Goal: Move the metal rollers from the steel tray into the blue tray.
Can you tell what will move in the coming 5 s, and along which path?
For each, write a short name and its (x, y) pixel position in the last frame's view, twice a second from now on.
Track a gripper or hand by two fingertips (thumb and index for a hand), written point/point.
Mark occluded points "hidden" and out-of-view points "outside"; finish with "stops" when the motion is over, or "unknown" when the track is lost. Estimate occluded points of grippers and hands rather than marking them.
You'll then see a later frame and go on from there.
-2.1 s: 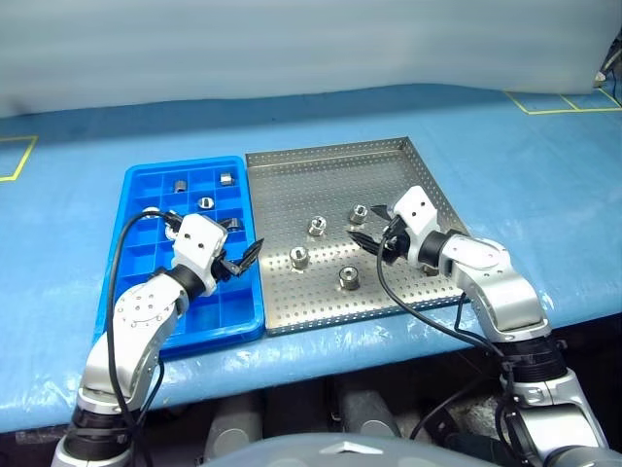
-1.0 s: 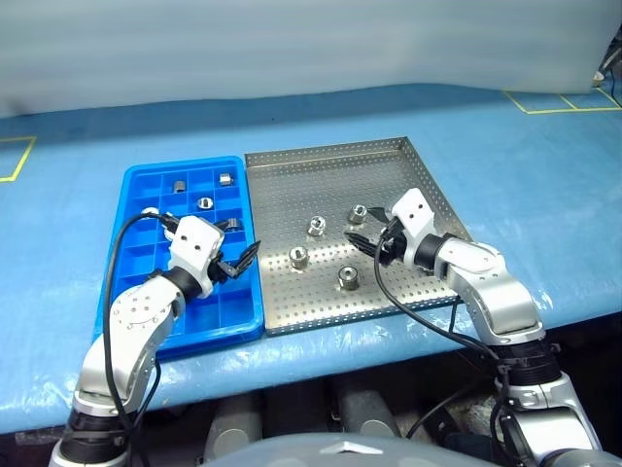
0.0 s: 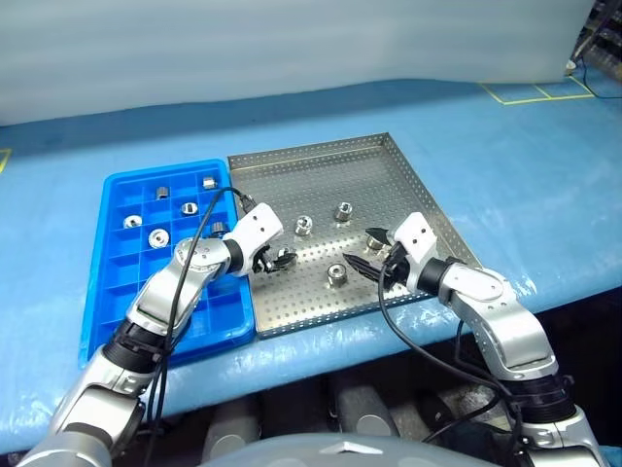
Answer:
metal roller: (286, 256) (277, 255) (270, 253) (258, 236) (214, 233) (168, 249) hidden (123, 270) (116, 276) (110, 280) (108, 281)
metal roller: (303, 225) (294, 225) (288, 225) (286, 226) (297, 226) (310, 226) (320, 226) (310, 225) (297, 224) (296, 222) (303, 218)
metal roller: (337, 274) (329, 273) (324, 272) (322, 272) (331, 275) (343, 276) (351, 277) (343, 276) (331, 273) (326, 271) (324, 271)
metal roller: (343, 211) (334, 210) (328, 209) (326, 209) hidden hidden hidden (350, 212) (335, 210) (329, 209) (327, 209)
metal roller: (375, 240) (366, 238) (360, 236) (359, 235) hidden hidden hidden hidden (365, 234) stops
left gripper: (279, 239)/(297, 255) (275, 243)/(291, 256) (271, 243)/(285, 255) (262, 224)/(277, 238) (212, 220)/(233, 230) (158, 236)/(186, 240) (160, 220)/(199, 224) (248, 204)/(279, 217) (271, 210)/(296, 222) (279, 213)/(299, 225) (286, 213)/(303, 225)
right gripper: (342, 254)/(364, 230) (339, 254)/(361, 229) (335, 252)/(356, 227) (320, 258)/(338, 231) (304, 260)/(319, 230) (300, 251)/(318, 222) (308, 247)/(327, 219) (327, 258)/(347, 230) (331, 263)/(351, 235) stops
human hand: outside outside outside outside (618, 452)/(610, 440) (617, 448)/(608, 436) (620, 450)/(614, 439) (608, 434)/(599, 421) (593, 408)/(582, 402) (587, 397)/(576, 396) (583, 394)/(573, 394)

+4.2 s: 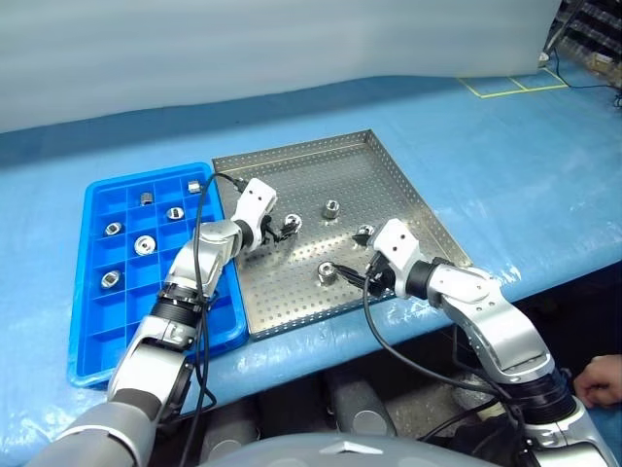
metal roller: (111, 279) (109, 280) (107, 281) (104, 284) (97, 289) (97, 289) (97, 289) (97, 290) (95, 291) stops
metal roller: (293, 224) (299, 220) (305, 217) (308, 214) (302, 215) (302, 215) (302, 215) (302, 215) (300, 215) stops
metal roller: (327, 271) (325, 271) (324, 271) (322, 271) (317, 271) (332, 272) (333, 273) (338, 278) stops
metal roller: (330, 209) (328, 209) (326, 209) (323, 209) (317, 209) (317, 209) (317, 209) (316, 209) (315, 209) stops
metal roller: (365, 234) (363, 234) (361, 234) (358, 233) (352, 232) (352, 232) (352, 232) (351, 232) stops
left gripper: (274, 212)/(296, 225) (282, 213)/(300, 225) (289, 213)/(304, 225) (299, 220)/(311, 232) (317, 252)/(326, 266) (321, 271)/(328, 287) (323, 266)/(327, 271) (330, 264)/(339, 287) (338, 266)/(351, 303) (341, 261)/(358, 293) (330, 260)/(349, 290)
human hand: (589, 399)/(578, 397) (586, 396)/(575, 395) (582, 393)/(572, 393) (578, 388)/(569, 387) (572, 372)/(563, 367) (570, 373)/(560, 366) (570, 375)/(560, 369) (572, 375)/(561, 369) (573, 375)/(563, 370) (570, 376)/(560, 369) (577, 383)/(564, 375)

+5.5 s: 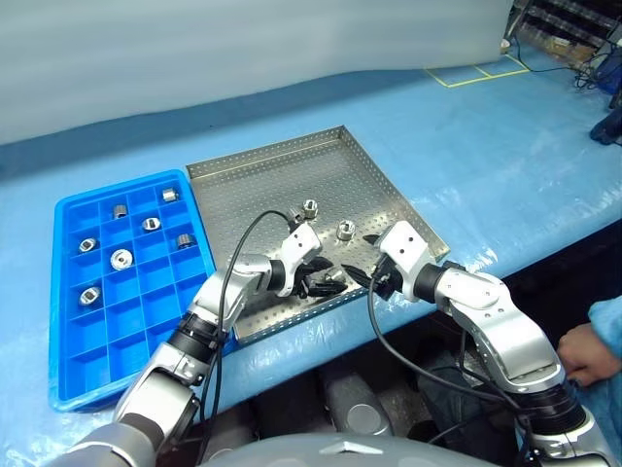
metal roller: (89, 296) (89, 296) hidden hidden hidden hidden hidden (129, 265) (99, 287) (85, 298) (86, 298)
metal roller: (295, 214) (295, 214) (311, 215) (329, 216) hidden hidden hidden (333, 217) (307, 215) (293, 213) (293, 214)
metal roller: (335, 277) (331, 272) (241, 255) (170, 266) hidden hidden (141, 318) (124, 332) (98, 361) (87, 374) (87, 374)
metal roller: (309, 208) (309, 208) (325, 209) (345, 211) hidden hidden hidden (348, 212) (321, 209) (308, 208) (308, 208)
metal roller: (345, 230) (345, 230) hidden (384, 239) (392, 242) (400, 245) hidden hidden (343, 230) stops
left gripper: (333, 264)/(348, 286) (327, 262)/(342, 280) (233, 246)/(255, 260) (161, 258)/(185, 270) (163, 251)/(194, 268) (166, 245)/(204, 266) (203, 219)/(244, 243) (275, 203)/(305, 221) (293, 207)/(315, 224) (291, 208)/(306, 220) (289, 209)/(301, 217)
right gripper: (341, 265)/(363, 237) (340, 264)/(362, 238) (307, 269)/(324, 238) (287, 274)/(301, 240) (288, 270)/(302, 237) (289, 267)/(304, 234) (304, 258)/(320, 227) (320, 262)/(340, 233) (328, 263)/(350, 236) (327, 261)/(349, 235) (325, 259)/(346, 232)
human hand: (570, 378)/(560, 366) (579, 384)/(556, 365) (588, 393)/(572, 378) (603, 413)/(591, 401) outside outside outside outside outside outside outside

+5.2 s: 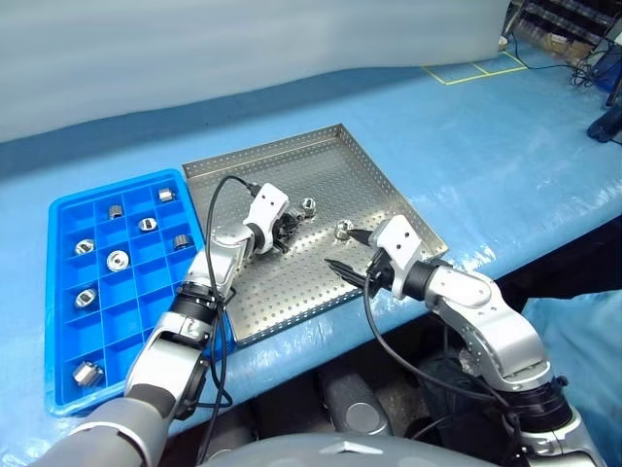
metal roller: (86, 298) (86, 298) (95, 290) (101, 286) (102, 285) (103, 284) hidden hidden (143, 257) stops
metal roller: (294, 214) (289, 216) (290, 221) (288, 223) (283, 226) (278, 228) (228, 234) (178, 244) (176, 262) (174, 275) (173, 285)
metal roller: (87, 374) (87, 374) hidden hidden hidden hidden hidden (131, 326) hidden hidden hidden
metal roller: (308, 207) (307, 208) (310, 210) (314, 213) (316, 215) (318, 217) (328, 216) (326, 218) (319, 221) (303, 238) (281, 246)
left gripper: (289, 210)/(301, 219) (284, 215)/(294, 226) (284, 217)/(296, 228) (282, 219)/(295, 230) (277, 223)/(289, 233) (271, 226)/(283, 236) (219, 235)/(235, 244) (168, 248)/(187, 255) (165, 263)/(187, 267) (166, 254)/(191, 261) (165, 257)/(194, 267)
right gripper: (325, 259)/(346, 232) (328, 251)/(349, 224) (327, 236)/(344, 205) (318, 228)/(332, 198) (316, 226)/(329, 202) (314, 225)/(326, 207) (322, 223)/(336, 207) (320, 225)/(334, 208) (314, 228)/(327, 211) (298, 246)/(308, 227) (275, 255)/(283, 234)

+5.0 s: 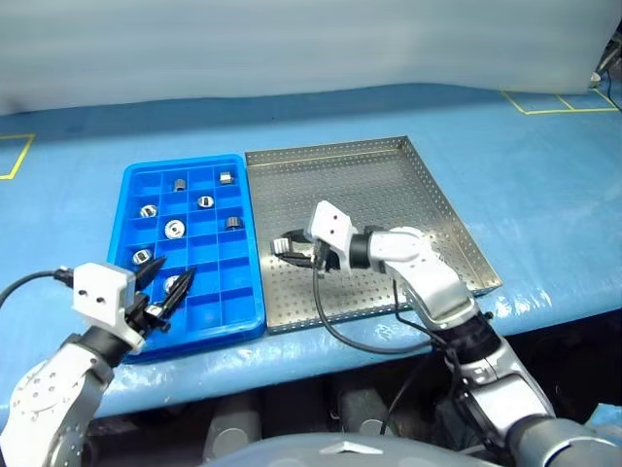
metal roller: (142, 257) (159, 246) (164, 243) (160, 245) (143, 255) (133, 262) (136, 260) (134, 261) (133, 261) (144, 254) (154, 248)
metal roller: (173, 285) (185, 280) (188, 276) (191, 275) hidden (161, 293) hidden hidden hidden (173, 285) (181, 281)
metal roller: hidden (144, 311) (148, 307) (150, 306) hidden (122, 330) (124, 328) (123, 329) hidden (132, 322) (140, 315)
metal roller: (281, 246) (228, 224) (223, 237) (221, 241) (206, 247) (196, 252) (200, 250) hidden hidden (208, 247) (216, 243)
metal roller: hidden (409, 250) (413, 252) (409, 251) (394, 244) (385, 239) (386, 242) (381, 246) (339, 252) (231, 274) (216, 297)
left gripper: (165, 257)/(194, 267) (137, 284)/(170, 293) (138, 279)/(172, 287) (178, 242)/(211, 251) (247, 206)/(273, 219) (261, 214)/(285, 227) (253, 217)/(276, 229) (245, 219)/(268, 232) (214, 235)/(239, 248) (144, 278)/(176, 287) (147, 274)/(180, 284)
right gripper: (275, 255)/(283, 234) (222, 233)/(232, 215) (213, 240)/(226, 219) (262, 226)/(283, 201) (349, 216)/(375, 201) (362, 228)/(387, 218) (367, 236)/(390, 227) (368, 247)/(388, 237) (328, 257)/(345, 242) (221, 287)/(233, 257) (209, 297)/(225, 265)

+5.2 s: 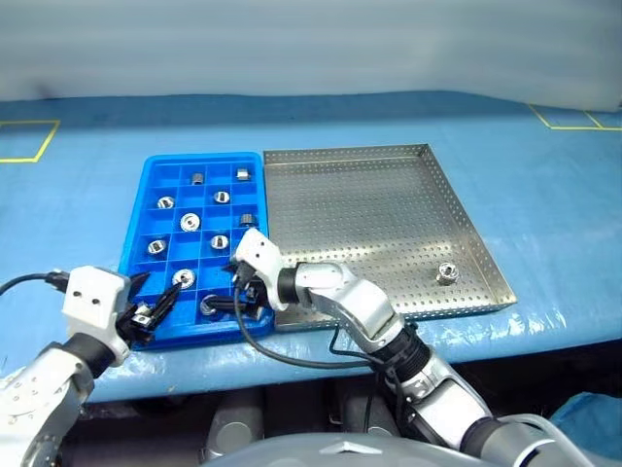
metal roller: (157, 246) (146, 253) (135, 260) (139, 258) (139, 257) (135, 259) (137, 259) (138, 258) (139, 257) (148, 251) (152, 250)
metal roller: (184, 279) (175, 285) (166, 290) (169, 288) (169, 289) (166, 290) (167, 289) (168, 288) (169, 287) hidden hidden
metal roller: (143, 312) hidden (123, 328) (125, 326) hidden hidden hidden hidden hidden hidden hidden
metal roller: (220, 242) hidden hidden (300, 244) (322, 262) (320, 261) (312, 261) (272, 248) (231, 235) hidden hidden
metal roller: (210, 306) hidden hidden hidden hidden hidden hidden hidden (198, 312) (205, 311) (210, 311)
left gripper: (149, 272)/(182, 282) (207, 253)/(236, 265) (250, 243)/(275, 255) (248, 246)/(272, 259) (244, 245)/(268, 258) (238, 245)/(263, 257) (221, 249)/(247, 261) (180, 260)/(212, 270) (139, 272)/(176, 280) (176, 257)/(210, 267) (218, 234)/(248, 247)
right gripper: (204, 302)/(222, 269) (305, 265)/(328, 241) (388, 248)/(414, 233) (399, 255)/(423, 240) (390, 254)/(413, 240) (349, 254)/(371, 239) (298, 259)/(320, 243) (258, 253)/(280, 234) (218, 246)/(239, 224) (228, 234)/(251, 209) (258, 220)/(284, 191)
human hand: outside outside (224, 238)/(210, 234) (364, 213)/(351, 209) (487, 207)/(471, 196) (503, 230)/(485, 212) (505, 231)/(485, 213) (507, 232)/(487, 215) (508, 233)/(489, 216) (518, 239)/(497, 220) (522, 241)/(502, 222)

